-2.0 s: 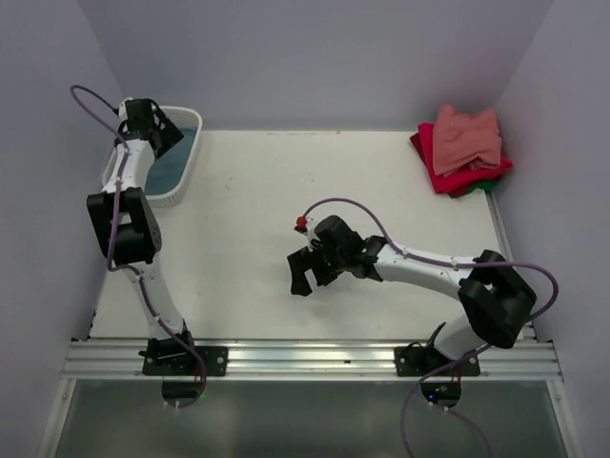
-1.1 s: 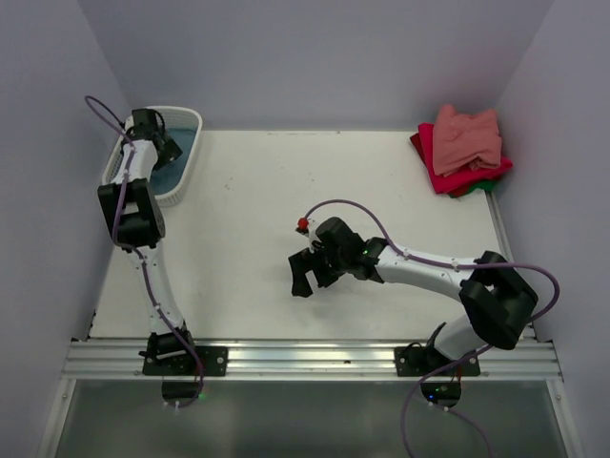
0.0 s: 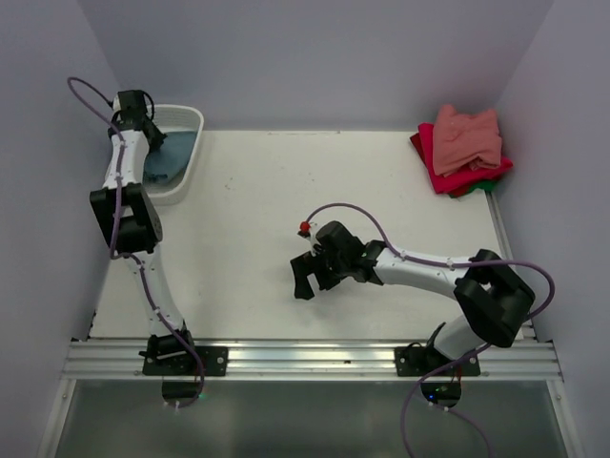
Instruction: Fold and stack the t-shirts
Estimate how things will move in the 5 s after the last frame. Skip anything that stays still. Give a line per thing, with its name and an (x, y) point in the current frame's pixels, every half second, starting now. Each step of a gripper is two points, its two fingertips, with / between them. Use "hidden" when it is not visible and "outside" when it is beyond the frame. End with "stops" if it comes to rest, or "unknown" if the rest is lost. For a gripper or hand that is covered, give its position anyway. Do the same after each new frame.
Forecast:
blue t-shirt: (165, 156) (200, 115) (257, 225) (295, 277) (296, 282) (296, 282) (296, 284) (301, 284) (305, 264) (314, 286) (315, 287)
robot's left gripper: (158, 145)/(158, 145) (184, 95)/(185, 95) (252, 207)/(252, 207) (286, 253)/(293, 254) (255, 288)/(289, 286) (228, 261)/(261, 252) (217, 265)/(250, 254) (219, 267)/(252, 256) (224, 279)/(258, 270) (229, 277)/(262, 268) (224, 275)/(257, 265)
robot's right gripper: (296, 295)/(319, 281) (302, 280)/(328, 266) (342, 240)/(376, 233) (351, 243)/(386, 237) (330, 243)/(364, 233) (264, 264)/(289, 246) (265, 283)/(274, 274) (280, 274)/(281, 273) (296, 232)/(297, 230) (293, 257)/(318, 232) (286, 263)/(299, 253)

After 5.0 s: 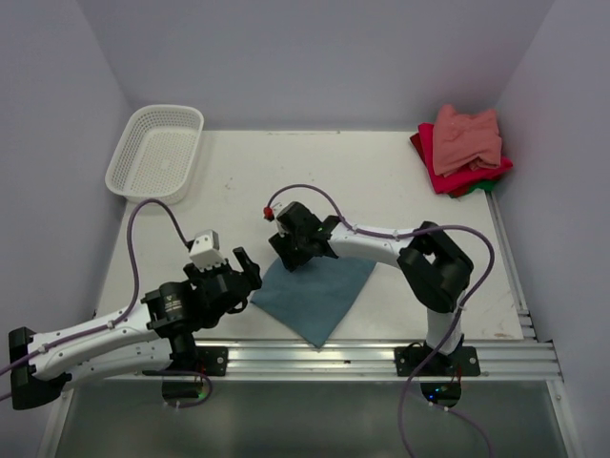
blue t-shirt: (315, 287) (315, 287) (315, 287) (315, 287) (314, 287) (311, 286) (310, 283) (291, 265) (295, 267) stops
robot's left gripper: (224, 275)/(257, 265) (222, 277)/(254, 266) (218, 279)/(250, 267) (218, 279)/(249, 267) (217, 280)/(248, 268) (215, 281)/(246, 268) (217, 281)/(249, 269) (230, 278)/(262, 270) (239, 263)/(271, 259) (251, 256)/(277, 255) (268, 254)/(268, 254)
robot's right gripper: (286, 265)/(297, 255) (272, 267)/(282, 259) (279, 266)/(279, 266) (274, 257)/(286, 248) (279, 268)/(290, 259) (285, 263)/(285, 263) (287, 247)/(287, 247) (308, 225)/(308, 225) (347, 232)/(347, 232) (355, 236)/(355, 236) (355, 239)/(355, 239)

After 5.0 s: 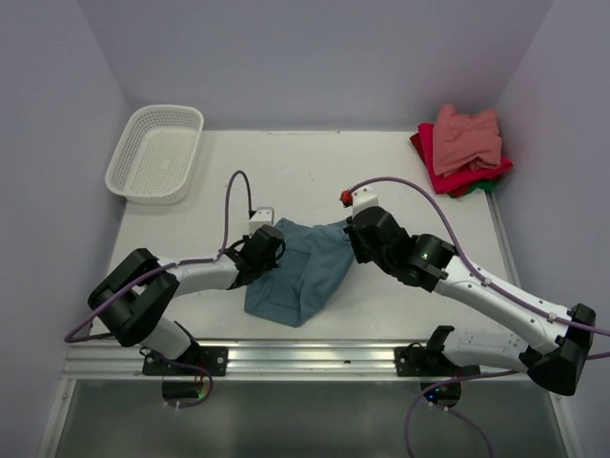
blue t-shirt: (298, 269) (298, 270) (308, 272) (313, 273) (313, 273) (313, 273) (313, 273) (312, 273) (303, 268) (287, 263) (285, 262)
robot's left gripper: (268, 254)/(268, 254) (251, 245)/(251, 245) (255, 233)/(255, 233) (280, 251)/(287, 252) (266, 283)/(285, 285) (271, 291)/(288, 293) (273, 296)/(288, 298) (283, 296)/(283, 296) (280, 233)/(280, 233) (271, 229)/(271, 229) (267, 231)/(267, 231)
robot's right gripper: (355, 239)/(356, 239) (360, 241)/(361, 241) (368, 256)/(401, 247) (363, 255)/(399, 247) (360, 254)/(395, 246) (359, 253)/(395, 245) (359, 254)/(394, 245) (359, 253)/(395, 245) (333, 252)/(366, 242) (294, 258)/(323, 247) (278, 236)/(307, 223)

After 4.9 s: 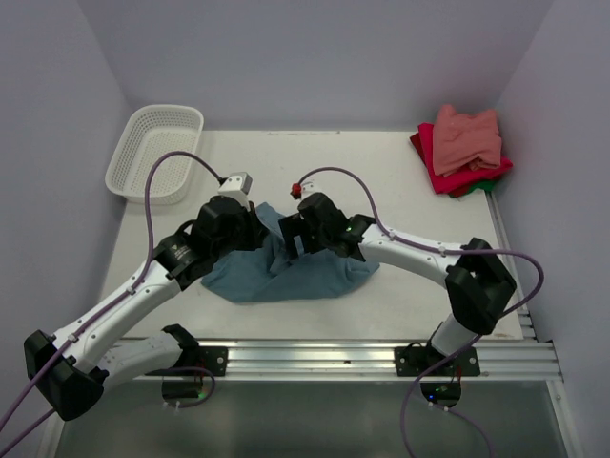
blue t-shirt: (285, 262) (284, 262) (281, 264) (290, 265) (285, 287) (287, 295) stops
robot's left gripper: (267, 230)/(267, 230) (261, 231)/(261, 231) (256, 228)/(256, 228) (237, 213)/(237, 213) (224, 206)/(224, 206) stops
robot's right gripper: (287, 248)/(316, 236) (270, 254)/(295, 240) (288, 269)/(288, 269) (356, 272)/(356, 272) (356, 350)/(362, 348) (318, 321)/(358, 311) (316, 266)/(350, 253) (295, 272)/(307, 263) (319, 263)/(328, 258) (296, 272)/(308, 263) (285, 276)/(300, 266)

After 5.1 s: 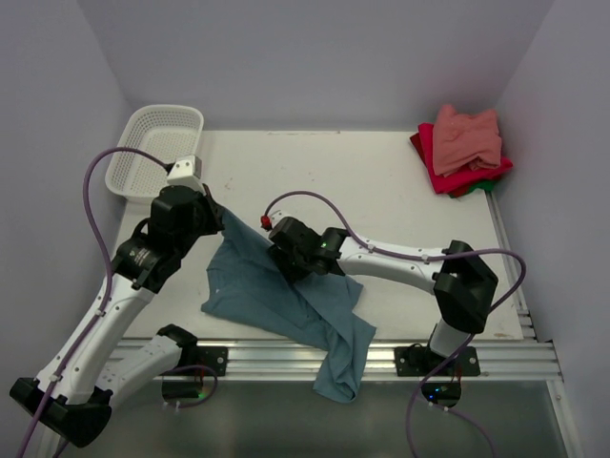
blue t-shirt: (288, 297) (289, 296) (297, 297) (296, 296) (295, 296) (306, 285) (291, 261) (284, 220) (281, 242) (278, 269) (296, 214)
robot's left gripper: (222, 208)/(222, 208) (222, 208)/(222, 208) (222, 208)/(222, 208) (219, 209)/(219, 209) (213, 208)/(213, 208) (190, 194)/(190, 194) (171, 160)/(171, 160) (99, 145)/(99, 145) (99, 247)/(99, 247) (152, 84)/(152, 84) (233, 105)/(233, 105)
robot's right gripper: (286, 275)/(297, 267) (302, 263)/(302, 263) (336, 250)/(337, 250) (346, 255)/(350, 253) (373, 250)/(373, 250) (426, 238)/(427, 238) (433, 204)/(434, 204) (470, 164)/(471, 164) (554, 248)/(555, 247) (443, 128)/(444, 128) (409, 150)/(410, 150)

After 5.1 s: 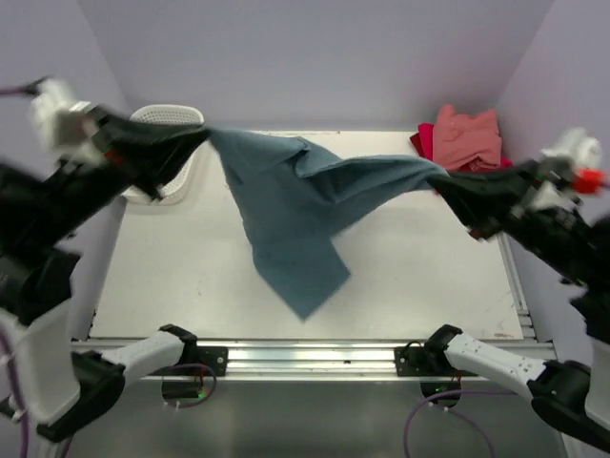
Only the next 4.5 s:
blue t-shirt: (300, 200) (287, 370) (304, 343) (296, 316) (296, 286) (310, 240) (310, 240) (310, 240) (308, 239) (301, 230)
robot's left gripper: (205, 128)/(205, 128) (14, 442)/(14, 442) (222, 148)/(222, 148) (198, 189)/(198, 189) (200, 156)/(200, 156) (209, 135)/(220, 133) (200, 114)/(230, 107) (241, 209)/(241, 209) (236, 210)/(236, 210) (229, 188)/(229, 188)
robot's right gripper: (429, 170)/(429, 169) (571, 320)/(572, 319) (370, 187)/(370, 187) (402, 200)/(402, 200) (418, 183)/(418, 184) (403, 142)/(428, 144) (412, 142)/(440, 147) (413, 189)/(413, 189) (408, 198)/(409, 199) (405, 216)/(405, 216)

